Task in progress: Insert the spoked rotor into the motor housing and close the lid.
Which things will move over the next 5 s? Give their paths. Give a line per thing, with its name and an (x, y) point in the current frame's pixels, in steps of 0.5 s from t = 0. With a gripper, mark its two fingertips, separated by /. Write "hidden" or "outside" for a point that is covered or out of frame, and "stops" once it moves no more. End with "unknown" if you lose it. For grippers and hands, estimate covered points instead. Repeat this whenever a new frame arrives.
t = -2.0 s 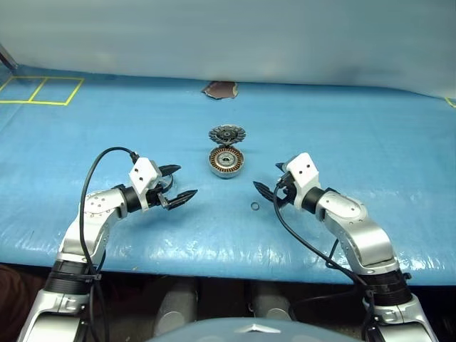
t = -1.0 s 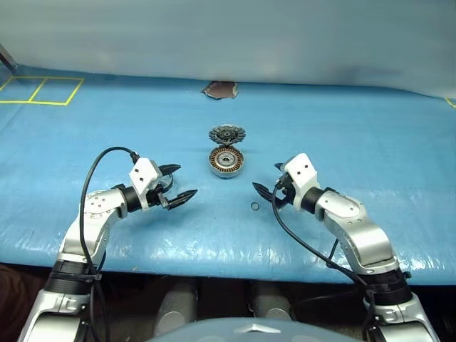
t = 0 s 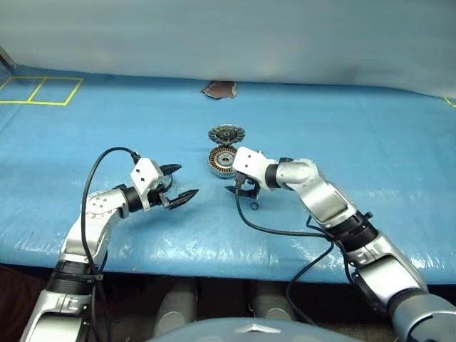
motor housing with copper windings: (226, 162) (226, 162) (226, 162) (226, 162) (223, 162) (222, 162) (222, 163) (223, 178) (209, 193) stops
round motor lid: (227, 134) (227, 134) (227, 134) (226, 134) (223, 134) (222, 135) (222, 143) (228, 158) (214, 171) (210, 167) (207, 165)
left gripper: (182, 166)/(199, 190) (179, 170)/(197, 193) (178, 171)/(195, 193) (177, 171)/(195, 194) (177, 171)/(195, 194) (177, 171)/(194, 193) (176, 171)/(194, 194) (174, 171)/(192, 193) (173, 170)/(190, 193) (176, 172)/(192, 196) (179, 175)/(195, 200)
right gripper: (251, 155)/(224, 187) (237, 150)/(216, 182) (233, 152)/(213, 185) (238, 150)/(219, 184) (235, 151)/(217, 184) (227, 157)/(217, 177) (225, 165)/(217, 178) (226, 181)/(219, 194) (214, 195)/(207, 210) (232, 187)/(221, 206) (252, 182)/(236, 202)

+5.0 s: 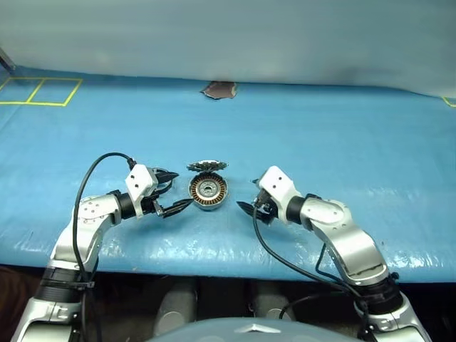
small metal ring: (254, 205) (254, 205) (254, 205) (244, 201) (228, 194) (212, 188) (207, 188) stops
right gripper: (252, 181)/(236, 202) (257, 192)/(241, 208) (256, 199)/(246, 208) (245, 196)/(238, 203) (229, 189)/(224, 195) (214, 185)/(210, 188) (209, 184)/(204, 188) (207, 184)/(203, 189) (209, 184)/(204, 189) (212, 179)/(204, 189) (212, 181)/(206, 189)

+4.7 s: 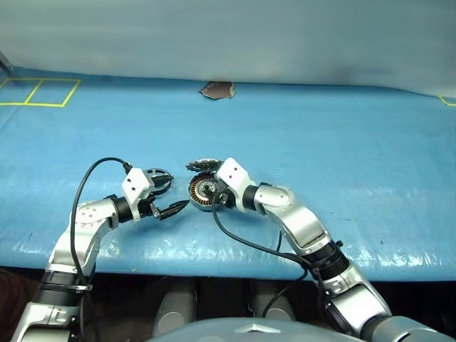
left gripper: (174, 177)/(190, 200) (173, 178)/(189, 201) (173, 179)/(189, 202) (167, 176)/(185, 196) (154, 170)/(174, 187) (149, 170)/(167, 184) (148, 170)/(165, 184) (150, 169)/(168, 183) (148, 170)/(167, 183) (147, 174)/(165, 185) (147, 176)/(165, 185)
right gripper: (214, 178)/(204, 189) (211, 183)/(207, 189) (208, 184)/(205, 188) (208, 183)/(204, 187) (211, 194)/(208, 197) (208, 198)/(205, 202) stops

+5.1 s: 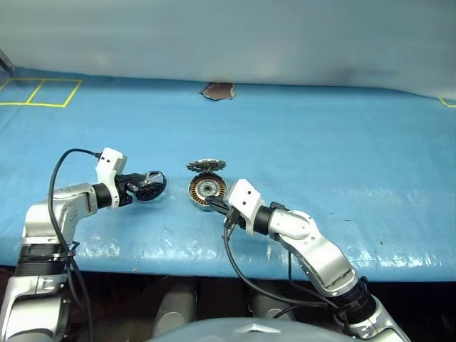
spoked rotor: (150, 185) (152, 188) (155, 192) (158, 191) (161, 191) (161, 190) (161, 191) (162, 191) (163, 191) (165, 190) (173, 187)
left gripper: (147, 177)/(165, 185) (153, 182)/(163, 185) (156, 185)/(165, 187) (158, 183)/(164, 185) (159, 182)/(164, 184) (161, 182)/(164, 184) (154, 183)/(163, 189) (151, 184)/(164, 193) (156, 184)/(167, 193) (163, 184)/(171, 191) (171, 182)/(177, 189)
right gripper: (207, 197)/(205, 200) (207, 197)/(205, 200) (208, 197)/(206, 200) (208, 196)/(206, 200) (209, 196)/(206, 199) (212, 194)/(209, 197) (215, 192)/(213, 196) (217, 192)/(214, 195) (216, 192)/(214, 195) (217, 192)/(215, 195) (225, 190)/(223, 192)

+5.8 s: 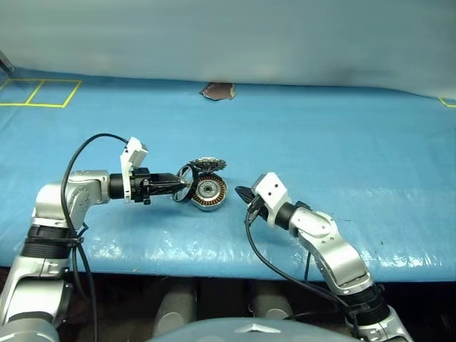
spoked rotor: (185, 183) (192, 184) (199, 182) (202, 185) (204, 184) (204, 185) (206, 185) (208, 185) (210, 186) (214, 188) (213, 190)
left gripper: (184, 180)/(187, 185) (191, 179)/(194, 185) (198, 177)/(201, 183) (200, 179)/(204, 186) (202, 178)/(205, 185) (202, 178)/(206, 185) (203, 178)/(207, 185) (205, 178)/(209, 186) (206, 178)/(211, 186) (206, 174)/(212, 185) (204, 171)/(207, 180)
right gripper: (237, 187)/(235, 189) (238, 187)/(236, 189) (239, 188)/(237, 190) (237, 191)/(234, 194) (233, 194)/(231, 197) stops

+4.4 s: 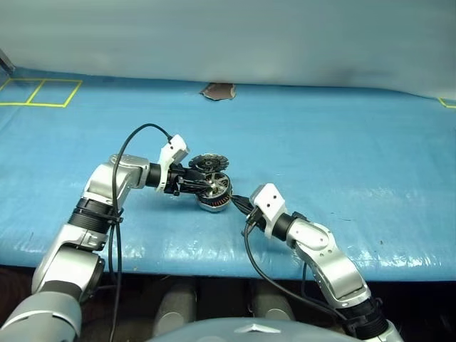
round motor lid: (209, 162) (212, 162) (211, 166) (210, 166) (210, 171) (211, 183) (210, 188) (210, 190) (211, 190) (210, 191) (209, 194)
left gripper: (206, 176)/(212, 187) (207, 167)/(209, 175) (195, 184)/(199, 201) (192, 185)/(197, 202) (192, 189)/(198, 208) (188, 183)/(194, 203) (189, 182)/(195, 201) (188, 180)/(195, 199) (186, 179)/(194, 198) (183, 179)/(191, 198) (180, 180)/(187, 198)
right gripper: (232, 195)/(230, 197) (232, 195)/(230, 197) (234, 191)/(232, 193) (227, 153)/(225, 155) (203, 155)/(201, 157) (205, 172)/(203, 174) (206, 184)/(204, 186) (211, 177)/(201, 189) (214, 175)/(198, 196) (214, 176)/(198, 198) (212, 180)/(200, 200)

